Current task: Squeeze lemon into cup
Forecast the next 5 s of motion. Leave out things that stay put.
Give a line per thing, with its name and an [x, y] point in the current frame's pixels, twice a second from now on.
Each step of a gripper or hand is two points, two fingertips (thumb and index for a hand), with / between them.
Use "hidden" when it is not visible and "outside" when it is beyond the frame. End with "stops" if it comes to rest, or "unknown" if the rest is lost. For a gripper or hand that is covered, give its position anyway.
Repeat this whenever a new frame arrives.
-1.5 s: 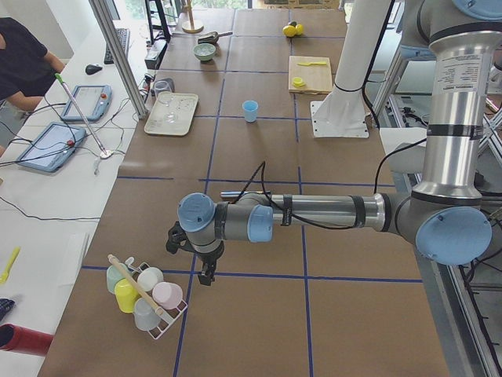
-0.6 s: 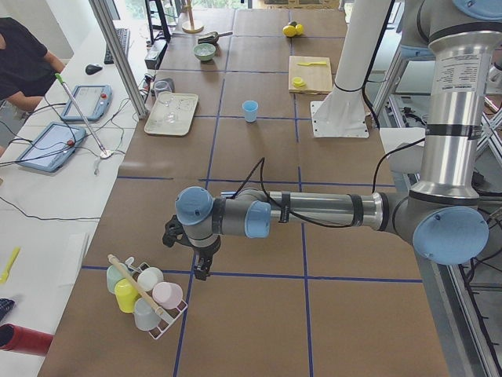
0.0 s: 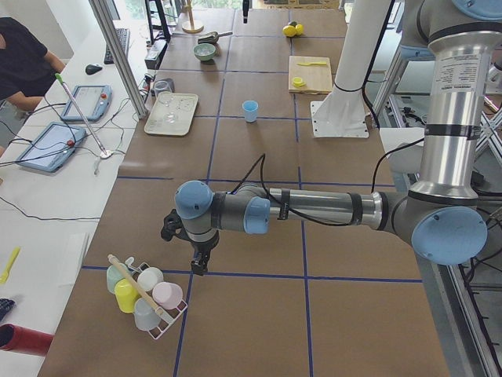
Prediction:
robot's left gripper: [205, 270]/[215, 243] [199, 244]/[211, 220] [202, 220]/[213, 198] [208, 201]/[216, 181] [211, 189]/[218, 170] [214, 182]/[220, 163] [214, 181]/[220, 162] stops
robot's right gripper: [245, 24]/[245, 18] [253, 35]/[255, 30] [268, 52]/[270, 46] [285, 69]/[286, 62] [295, 79]/[295, 71] [297, 86]/[297, 77] [297, 87]/[297, 78] [297, 87]/[297, 79] [297, 86]/[297, 80] [297, 85]/[297, 79] [296, 80]/[297, 76]

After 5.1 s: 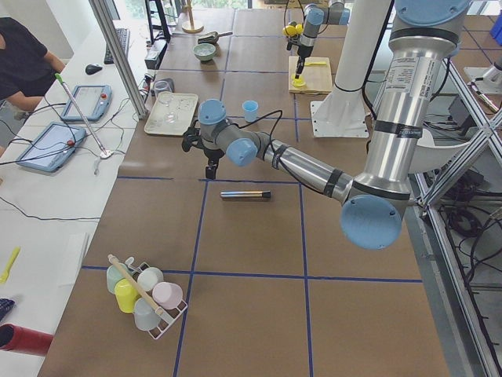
yellow lemon slice: [297, 78] [293, 74] [285, 75] [274, 84] [262, 93] [256, 97] [252, 101] hidden hidden hidden hidden
robot's left gripper: [213, 178]/[219, 158] [212, 177]/[219, 158] [212, 177]/[218, 157] [211, 177]/[217, 157] [210, 177]/[217, 158] [209, 177]/[216, 157] [209, 177]/[216, 158] [209, 177]/[216, 158] [209, 177]/[215, 158] [217, 187]/[221, 169] [224, 198]/[227, 180]
robot's right gripper: [296, 79]/[296, 75] [292, 75]/[292, 71] [286, 75]/[287, 72] [272, 82]/[273, 78] [259, 94]/[262, 90] [251, 103]/[253, 98] [247, 105]/[250, 100] [248, 106]/[251, 100] [247, 106]/[251, 97] [242, 94]/[247, 85] [236, 67]/[239, 59]

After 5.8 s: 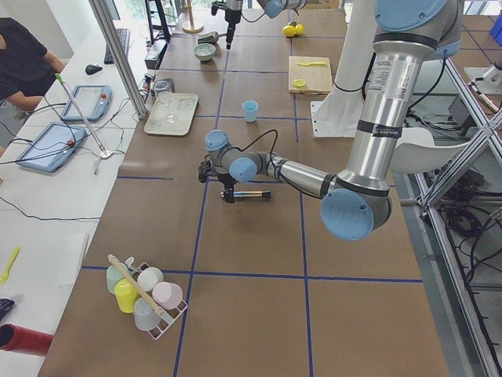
steel muddler with black tip: [246, 194] [246, 194] [246, 194] [246, 193] [240, 187] [225, 172] [210, 150] [201, 121] [196, 89] [203, 80] [210, 73]
robot's left gripper: [232, 202]/[234, 185] [233, 202]/[234, 189] [233, 202]/[234, 191] [234, 199]/[235, 193] [234, 192]/[235, 187] [214, 176]/[215, 171] [199, 148]/[200, 143] [188, 116]/[191, 111] [186, 84]/[190, 79] [190, 70]/[194, 65] [199, 61]/[204, 57]
robot's right gripper: [228, 50]/[231, 42] [228, 49]/[231, 41] [228, 49]/[231, 41] [229, 49]/[231, 40] [229, 48]/[232, 39] [231, 39]/[233, 31] [234, 26]/[234, 18] [238, 17]/[238, 10] [240, 9]/[239, 2] stops

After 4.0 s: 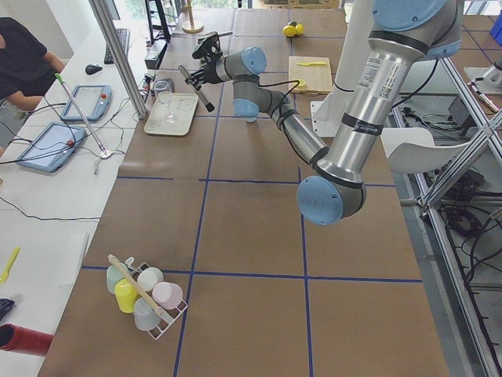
steel muddler with black tip: [196, 88] [203, 80] [211, 72] [220, 71] [233, 75] [245, 79] [244, 84] [244, 87] [245, 91] [247, 95] [249, 94]
robot's left gripper: [186, 83]/[190, 78] [190, 70]/[195, 65] [200, 61]/[204, 56] [216, 67]/[219, 63] [236, 72]/[239, 68] [239, 73]/[242, 69] [239, 77]/[242, 73] [239, 80]/[241, 77] [239, 84]/[242, 81] [243, 89]/[245, 85] [244, 90]/[247, 87]

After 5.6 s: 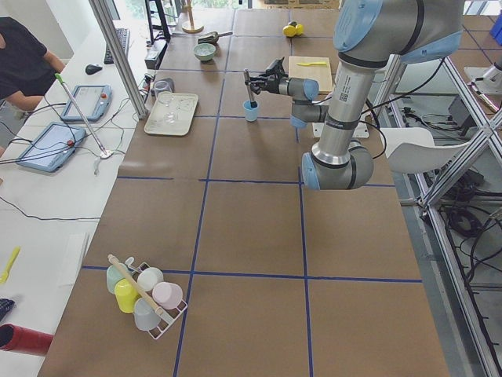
steel muddler with black tip: [250, 89] [245, 81] [240, 72] [240, 77] [246, 93] [252, 110] [255, 128] [255, 148] [258, 169] [261, 190] [252, 189]
hand on the right: outside outside [12, 75]/[17, 86] [16, 76]/[21, 87] [24, 80]/[28, 89] [33, 83]/[35, 92] [28, 84]/[31, 92] [16, 82]/[21, 91] [20, 81]/[25, 89] [24, 81]/[28, 87] [27, 84]/[31, 92]
robot's left gripper: [245, 83]/[248, 80] [245, 65]/[248, 61] [236, 54]/[239, 51] [234, 70]/[238, 66] [239, 96]/[244, 93] [248, 110]/[252, 106] [245, 115]/[250, 111] [246, 147]/[252, 144] [251, 175]/[255, 170] [248, 189]/[251, 183] [239, 192]/[242, 186]

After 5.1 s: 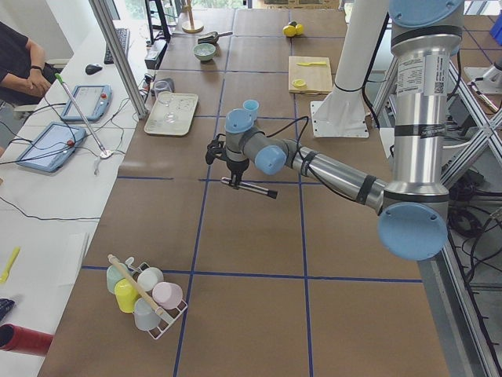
steel muddler with black tip: [249, 188] [248, 195] [249, 201] [252, 205] [252, 205] [252, 205] [252, 205] hidden hidden hidden hidden
robot's left gripper: [236, 189]/[238, 183] [233, 197]/[234, 192] [237, 205]/[237, 200] [240, 209]/[241, 203] [239, 212]/[241, 197] [231, 199]/[235, 181] [209, 193]/[217, 174] [196, 237]/[208, 215] [208, 268]/[218, 242] [210, 273]/[219, 246] [212, 272]/[219, 245]

